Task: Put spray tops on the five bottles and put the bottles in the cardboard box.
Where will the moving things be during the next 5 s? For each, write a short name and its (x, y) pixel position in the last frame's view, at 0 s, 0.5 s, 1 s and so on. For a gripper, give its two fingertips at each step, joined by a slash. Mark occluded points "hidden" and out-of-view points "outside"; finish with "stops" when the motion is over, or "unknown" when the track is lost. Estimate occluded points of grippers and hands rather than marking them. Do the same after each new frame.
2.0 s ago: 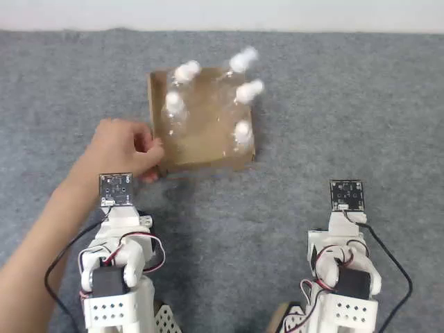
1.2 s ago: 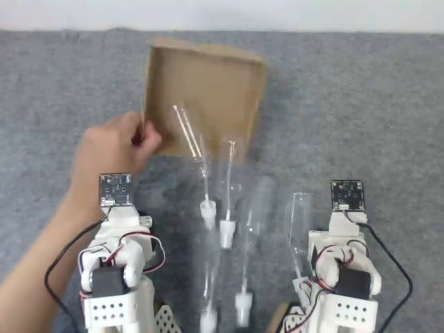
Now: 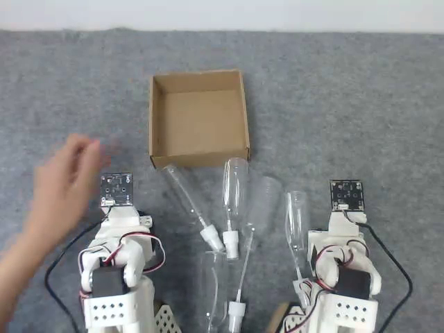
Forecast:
left gripper: (115, 210)/(135, 210) (115, 210)/(135, 210) (115, 210)/(135, 210) (115, 210)/(135, 210) (115, 210)/(135, 210) (112, 207)/(133, 206) (106, 194)/(131, 193) (104, 188)/(130, 187) stops
right gripper: (329, 228)/(350, 228) (329, 228)/(350, 228) (329, 228)/(350, 228) (329, 228)/(350, 228) (329, 228)/(350, 228) (329, 228)/(350, 228) (330, 213)/(344, 213) (331, 191)/(350, 189) (327, 176)/(359, 166) (294, 187)/(327, 176) (283, 207)/(314, 196)

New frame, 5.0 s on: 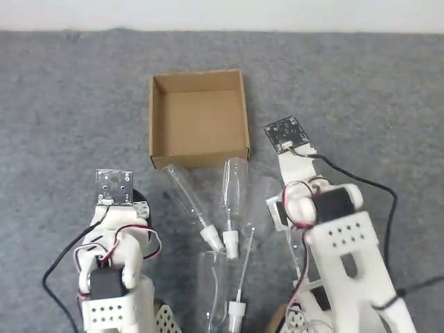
clear plastic bottle: (235, 190) (235, 190) (234, 190) (228, 189) (228, 189) (228, 189) (225, 189) stops
clear plastic bottle: (261, 210) (261, 210) (259, 210) (256, 210) (256, 210) (256, 210) (254, 208) stops
clear plastic bottle: (297, 224) (297, 224) (297, 224) (296, 222) (287, 219) (295, 206) (308, 196) (322, 187) (332, 197) (331, 203) (331, 203)
white spray top with tube: (298, 272) (298, 272) (298, 272) (299, 275) (292, 276) (293, 275) (290, 275) (287, 275) stops
right gripper: (283, 207)/(314, 196) (276, 210)/(309, 198) (280, 212)/(311, 204) (285, 208)/(309, 204) (284, 195)/(307, 200) (293, 180)/(315, 191) (316, 178)/(329, 194) (338, 175)/(344, 197) (340, 179)/(347, 207) (339, 180)/(350, 210) (332, 185)/(354, 207)

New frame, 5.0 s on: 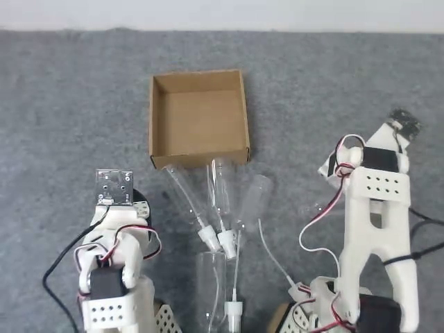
right gripper: (332, 185)/(354, 207) (328, 194)/(351, 201) (325, 203)/(347, 195) (321, 212)/(344, 189) (329, 219)/(343, 189) (333, 219)/(339, 188) (331, 224)/(333, 190) (332, 220)/(335, 195) (332, 222)/(337, 200) (331, 226)/(339, 205) (322, 227)/(333, 207)

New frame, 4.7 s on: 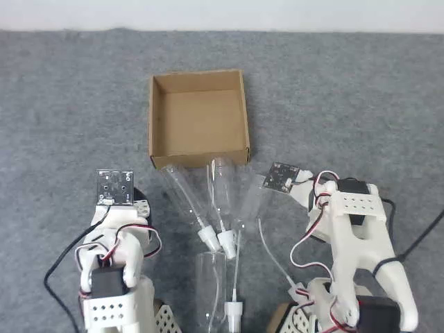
right gripper: (330, 228)/(339, 207) (316, 227)/(328, 208) (306, 226)/(320, 207) (310, 225)/(319, 203) (314, 226)/(321, 201) (321, 225)/(328, 199) (321, 225)/(327, 202) (321, 224)/(327, 203) (317, 218)/(328, 199) (314, 212)/(329, 195) (295, 198)/(312, 182)

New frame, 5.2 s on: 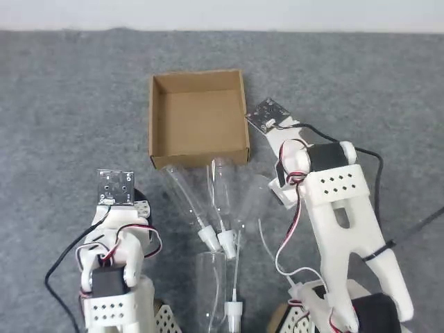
clear plastic bottle: hidden (298, 184) (303, 183) (308, 182) (312, 181) stops
left gripper: (108, 189)/(134, 188) (108, 189)/(134, 188) (112, 189)/(137, 190) (116, 190)/(141, 193) (119, 189)/(145, 195) (117, 185)/(149, 192) (112, 178)/(146, 187) (121, 178)/(152, 190) (148, 190)/(173, 207) (163, 204)/(184, 225) (169, 203)/(192, 222)
right gripper: (285, 194)/(302, 180) (288, 189)/(309, 178) (289, 182)/(311, 173) (289, 175)/(314, 168) (290, 168)/(317, 164) stops

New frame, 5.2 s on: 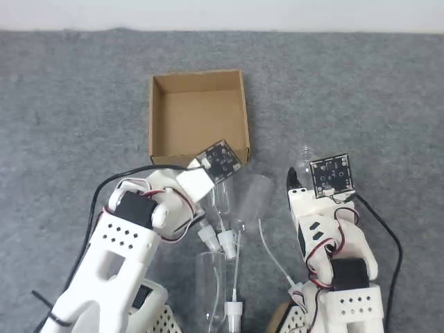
clear plastic bottle: (183, 195) hidden hidden hidden (155, 223) hidden hidden hidden hidden (156, 219) (156, 219)
clear plastic bottle: (312, 180) (312, 180) (312, 180) (312, 180) (312, 180) (313, 180) (313, 180) (319, 180) (322, 180) stops
white spray top with tube: (198, 219) (196, 220) (195, 221) (192, 226) (185, 236) (186, 236) (188, 233) (190, 233) (191, 233) hidden hidden
left gripper: (171, 198)/(195, 216) (171, 201)/(193, 218) (170, 204)/(191, 219) (166, 204)/(185, 219) (155, 202)/(175, 217) (162, 207)/(179, 227) (174, 214)/(185, 240) (182, 220)/(190, 247) (185, 221)/(189, 247) (192, 228)/(194, 255) (194, 234)/(195, 259)
right gripper: (291, 167)/(318, 164) (291, 167)/(318, 164) (291, 167)/(318, 164) (291, 167)/(318, 164) (291, 167)/(318, 164) (292, 167)/(318, 164) (292, 167)/(319, 164) (298, 167)/(325, 164) (302, 165)/(329, 164) stops

